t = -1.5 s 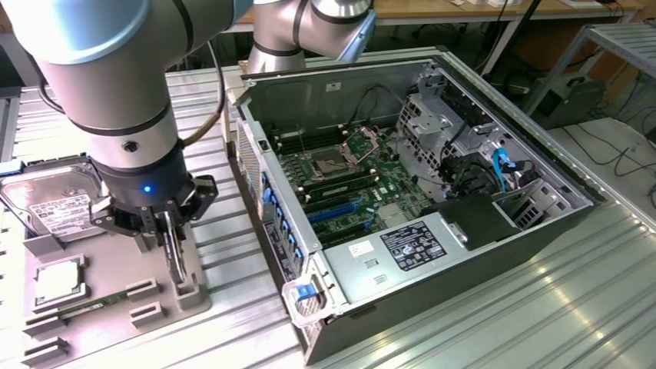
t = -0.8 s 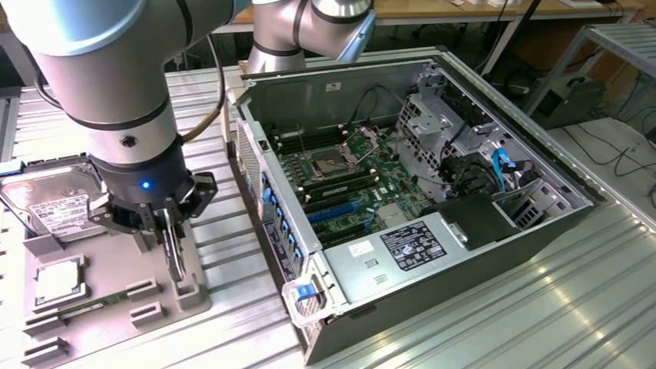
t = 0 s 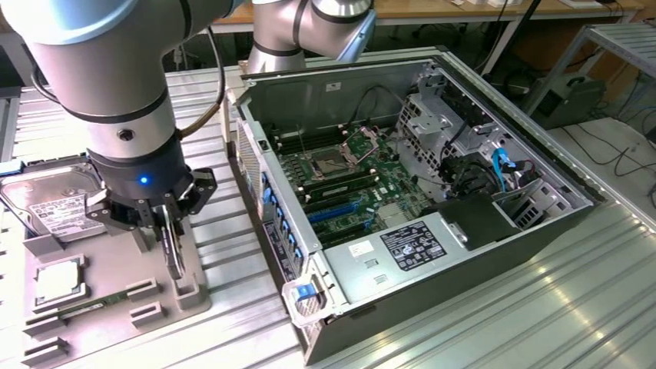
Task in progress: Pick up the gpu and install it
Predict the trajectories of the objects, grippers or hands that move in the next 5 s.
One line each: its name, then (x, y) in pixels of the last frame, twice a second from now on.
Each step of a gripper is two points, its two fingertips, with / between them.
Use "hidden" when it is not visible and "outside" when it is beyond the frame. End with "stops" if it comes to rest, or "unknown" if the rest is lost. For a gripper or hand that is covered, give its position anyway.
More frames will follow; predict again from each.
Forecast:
graphics card: (171, 242) (171, 240) (170, 238) (170, 236) (169, 234) (168, 233) (168, 231) stops

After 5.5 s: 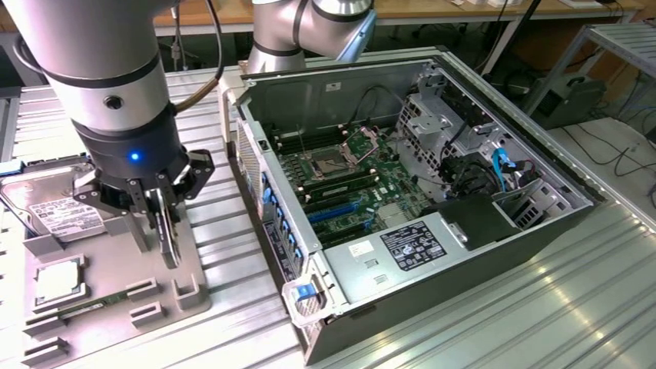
graphics card: (166, 225) (165, 224) (165, 223) (164, 222) (164, 221) (164, 220) (163, 218) (163, 217) stops

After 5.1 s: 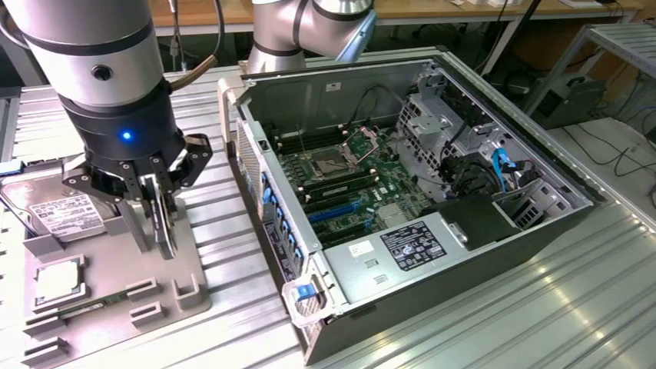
graphics card: (161, 212) (160, 210) (160, 208) (160, 207) (159, 204) (158, 201) (158, 199) (157, 197) (156, 194) (155, 192) (154, 189)
gripper: (170, 207)/(153, 211) (169, 205)/(152, 210) (169, 204)/(152, 208) (168, 201)/(150, 205) (167, 199)/(150, 203) (166, 197)/(149, 201) (166, 195)/(148, 199) (165, 194)/(147, 198) (164, 191)/(146, 195) stops

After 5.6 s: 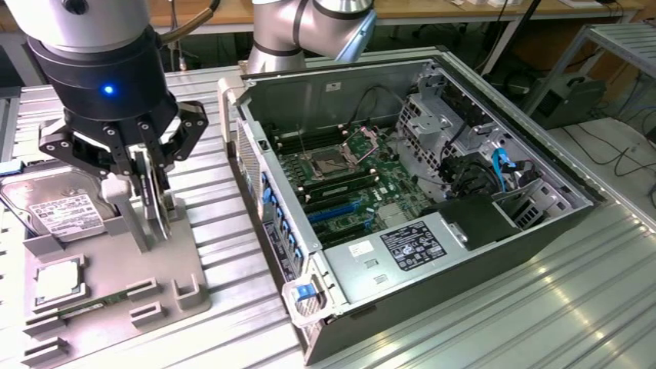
graphics card: (153, 187) (152, 185) (151, 183) (151, 181) (150, 179) (149, 176) (149, 174) (148, 172) (150, 160) (153, 146) (155, 132)
gripper: (162, 184)/(144, 189) (161, 183)/(143, 187) (161, 181)/(142, 185) (160, 179)/(142, 184) (160, 177)/(141, 181) (159, 176)/(140, 180) (158, 174)/(139, 178) (158, 172)/(139, 176) (157, 170)/(138, 174) (154, 160)/(134, 164) (141, 125)/(119, 128)

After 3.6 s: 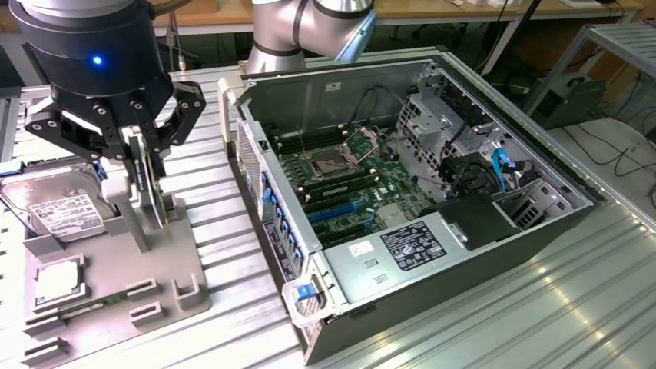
graphics card: (148, 171) (150, 157) (153, 143) (156, 129) (159, 115) (188, 115) (215, 115) (239, 115) (262, 115) (282, 115) (304, 114)
gripper: (158, 172)/(138, 176) (157, 170)/(137, 174) (152, 155)/(131, 159) (140, 119)/(116, 123) (168, 114)/(146, 117) (195, 114)/(175, 117) (220, 113)/(200, 116) (242, 112)/(223, 115) (263, 111)/(246, 114) (283, 110)/(266, 113) (302, 109)/(286, 112)

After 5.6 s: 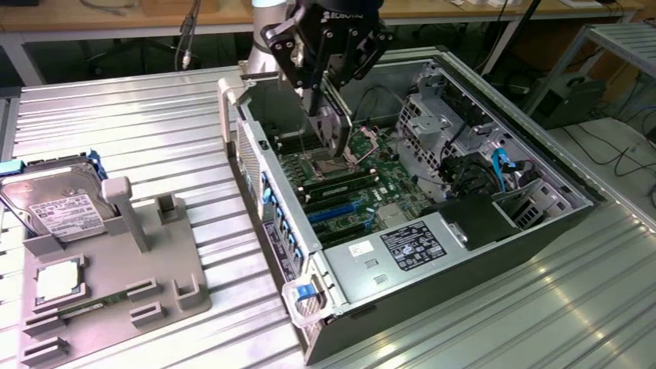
graphics card: (328, 112) (345, 110) (361, 109) (376, 108) (387, 107) (399, 107) (406, 107) stops
gripper: (326, 108)/(311, 110) (341, 107)/(327, 110) (356, 107)/(342, 109) (371, 105)/(358, 108) (383, 105)/(371, 108) (398, 106)/(386, 108) (407, 106)/(396, 108) stops

